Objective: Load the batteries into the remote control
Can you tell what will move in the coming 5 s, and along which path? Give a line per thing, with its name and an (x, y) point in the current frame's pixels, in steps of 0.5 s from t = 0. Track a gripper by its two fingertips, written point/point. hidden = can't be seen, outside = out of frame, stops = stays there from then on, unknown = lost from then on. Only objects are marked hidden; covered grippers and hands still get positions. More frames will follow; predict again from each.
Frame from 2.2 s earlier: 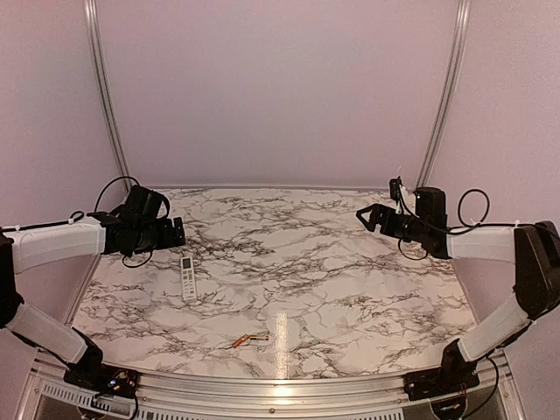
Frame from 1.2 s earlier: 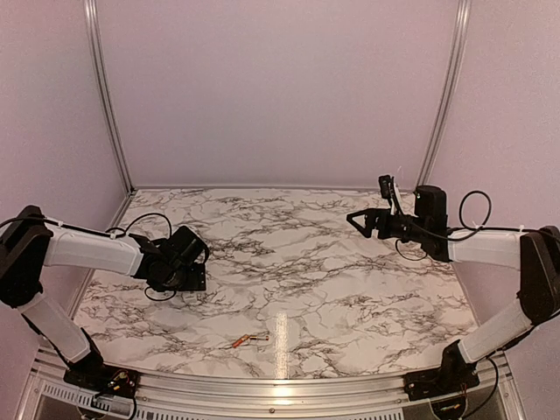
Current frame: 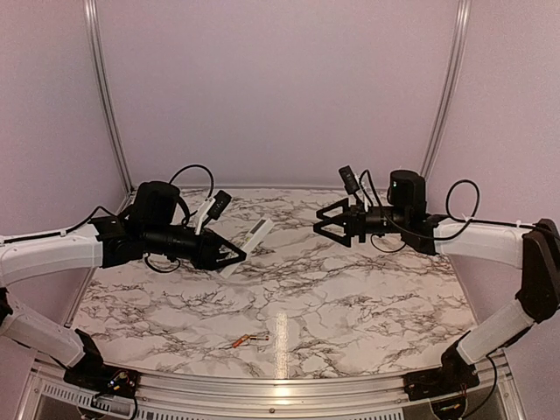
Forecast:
white remote control: (246, 249) (261, 262) (266, 265) (271, 253) (277, 243) (280, 247) (283, 244) (285, 239) (282, 227) (293, 239) (294, 235)
white battery cover: hidden hidden hidden hidden (261, 255) (266, 257) (269, 255) (272, 251) (270, 244) (281, 259) (282, 253)
robot's left gripper: (239, 253)/(245, 257) (259, 270)/(260, 277) (260, 265)/(262, 273) (251, 240)/(264, 261) (242, 233)/(263, 258) (249, 246)/(265, 268) (255, 252)/(264, 264) (263, 254)/(268, 260) (272, 249)/(275, 254) (285, 262)/(286, 266) (273, 240)/(281, 251)
robot's right gripper: (314, 229)/(317, 216) (285, 239)/(278, 226) (277, 247)/(273, 242) (277, 243)/(275, 240) (285, 229)/(287, 231) (286, 235)/(288, 238) (285, 232)/(288, 236) (291, 221)/(295, 225) (306, 213)/(301, 206) (293, 227)/(289, 223) (294, 219)/(293, 217)

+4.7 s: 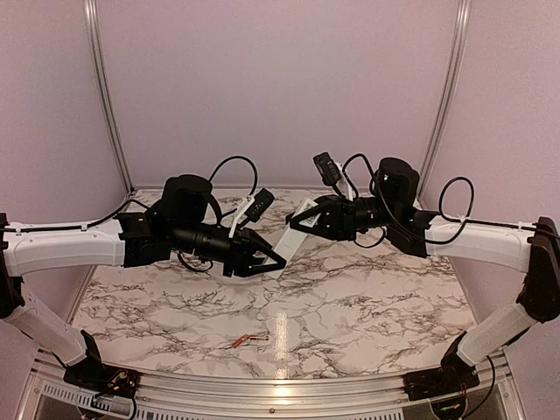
white remote control: (291, 238) (298, 231) (299, 228) (303, 224) (307, 221) (311, 219) (318, 216) (330, 223) (332, 240) (333, 248) (333, 250)
white battery cover: (279, 258) (286, 249) (285, 244) (284, 245) (282, 249) (280, 261) (282, 291) (290, 340) (291, 346) stops
robot's left gripper: (282, 258)/(284, 263) (273, 243)/(283, 248) (282, 247)/(291, 247) (285, 244)/(292, 243) (283, 246)/(289, 245) (284, 250)/(288, 250) (282, 251)/(285, 251) (265, 257)/(272, 258) (235, 294)/(245, 299) (226, 321)/(234, 327) (237, 325)/(245, 334)
robot's right gripper: (290, 224)/(288, 222) (300, 214)/(300, 214) (299, 213)/(300, 213) (302, 212)/(303, 212) (308, 207)/(309, 208) (310, 208)/(310, 209) (315, 203)/(317, 204) (334, 210)/(336, 211) (333, 225)/(335, 226) (334, 233)/(335, 234) (334, 235)/(335, 236)

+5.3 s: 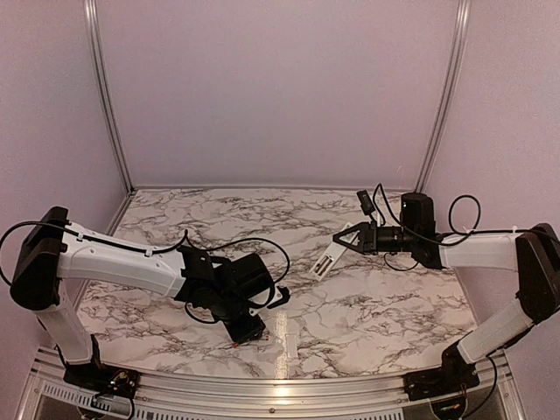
white remote control: (333, 251) (337, 251) (339, 252) (339, 256) (322, 270) (307, 269) (306, 266) (305, 264) (305, 264) (305, 261) (305, 256)
black and orange battery: (259, 338) (259, 338) (261, 336) (271, 316) (274, 266) (275, 263) (279, 272) (284, 281) (286, 282) (284, 281) (280, 278)
robot's left gripper: (251, 324)/(259, 338) (259, 328)/(264, 340) (261, 332)/(263, 336) (272, 310)/(274, 313) (278, 260)/(281, 262) (273, 259)/(276, 260) (286, 274)/(289, 276) (289, 277)/(292, 279) (290, 278)/(292, 280) (295, 280)/(297, 281) (278, 274)/(280, 275)
robot's right gripper: (335, 238)/(336, 239) (341, 238)/(342, 239) (341, 239)/(342, 240) (342, 240)/(344, 241) (316, 260)/(318, 263) (306, 255)/(308, 257) (303, 245)/(304, 248) (302, 247)/(303, 250) (302, 247)/(303, 250) (302, 245)/(303, 248) (303, 239)/(305, 242)

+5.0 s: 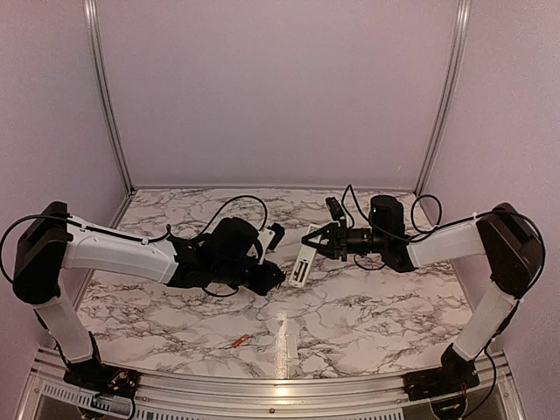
white remote control: (305, 256) (304, 253) (302, 258) (301, 261) (301, 261) (301, 263) (299, 265) (297, 265) (297, 265) (296, 266) (288, 271)
black and orange battery: (281, 280) (279, 259) (289, 263) (293, 267) (293, 271) (294, 274) (292, 279) (291, 280) (290, 280) (289, 280) (283, 288)
robot's left gripper: (281, 276)/(283, 277) (279, 251)/(282, 252) (295, 255)/(297, 256) (294, 260)/(296, 261) (289, 261)/(296, 265) (281, 258)/(298, 267) (280, 253)/(292, 259) (287, 259)/(296, 263) (287, 260)/(297, 264) (270, 259)/(280, 266) (276, 279)/(278, 289)
robot's right gripper: (303, 240)/(304, 243) (301, 239)/(303, 242) (299, 244)/(301, 247) (299, 244)/(300, 247) (299, 245)/(301, 248) (299, 247)/(301, 251) (297, 251)/(299, 254) (295, 250)/(297, 253) (295, 251)/(297, 254) (294, 251)/(296, 254) (280, 256)/(282, 258)

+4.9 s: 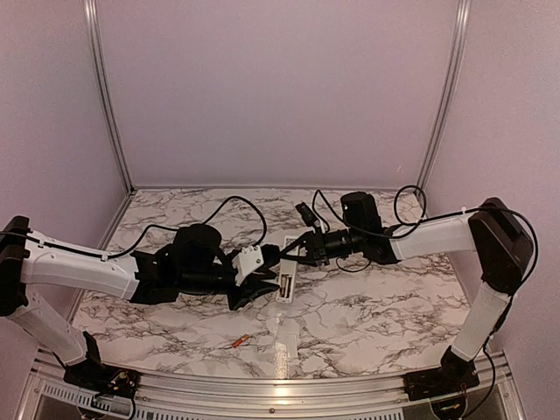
white remote control: (288, 270) (287, 283) (284, 283) (283, 284) (283, 284) (283, 285) (283, 286) (286, 288) (284, 285) (283, 282) (283, 269)
black and orange battery: (283, 286) (283, 300) (281, 301) (279, 301) (279, 302) (279, 303) (280, 305) (282, 307) (281, 303) (279, 299) (278, 288)
robot's left gripper: (276, 277)/(278, 288) (275, 283)/(278, 293) (278, 285)/(280, 295) (276, 287)/(278, 296) (278, 284)/(280, 293) (281, 288)/(282, 293) (284, 294)/(285, 296) (287, 296)/(287, 298) (285, 292)/(286, 299) (265, 257)/(277, 282) (253, 259)/(278, 275)
robot's right gripper: (281, 255)/(283, 257) (278, 269)/(280, 270) (274, 270)/(276, 271) (273, 270)/(275, 271) (272, 270)/(274, 271) (272, 271)/(274, 272) (273, 273)/(275, 274) (275, 274)/(278, 275) (276, 272)/(278, 273) (276, 267)/(278, 268) (277, 254)/(279, 255)

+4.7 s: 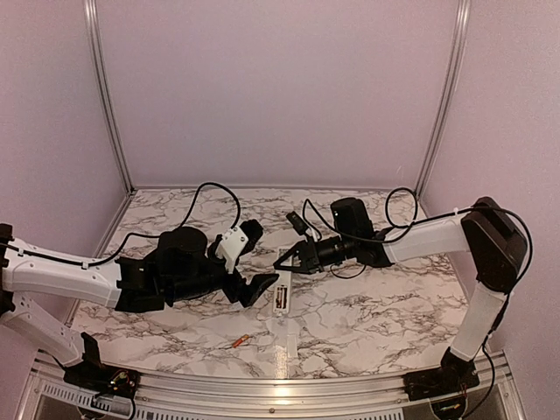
white remote control: (283, 281) (283, 265) (283, 264) (283, 262) (285, 260) (288, 262) (289, 263) (290, 261) (291, 258) (291, 261) (296, 269)
black and orange battery: (278, 297) (278, 285) (278, 283) (277, 281) (278, 279) (281, 280) (282, 282) (283, 279) (284, 276) (285, 279) (290, 287)
robot's left gripper: (253, 247)/(277, 276) (256, 263)/(274, 271) (268, 272)/(281, 276) (274, 270)/(281, 272) (275, 266)/(280, 268) (268, 268)/(280, 273) (268, 274)/(282, 282) (276, 275)/(284, 278) (276, 271)/(287, 275) (263, 265)/(282, 275) (231, 280)/(245, 290)
robot's right gripper: (276, 265)/(278, 266) (277, 248)/(279, 249) (278, 248)/(279, 248) (277, 246)/(279, 247) (279, 242)/(281, 242) (282, 245)/(283, 246) (283, 247)/(284, 248) (283, 246)/(285, 247) (285, 242)/(287, 243) (284, 244)/(286, 245) (291, 253)/(293, 253)

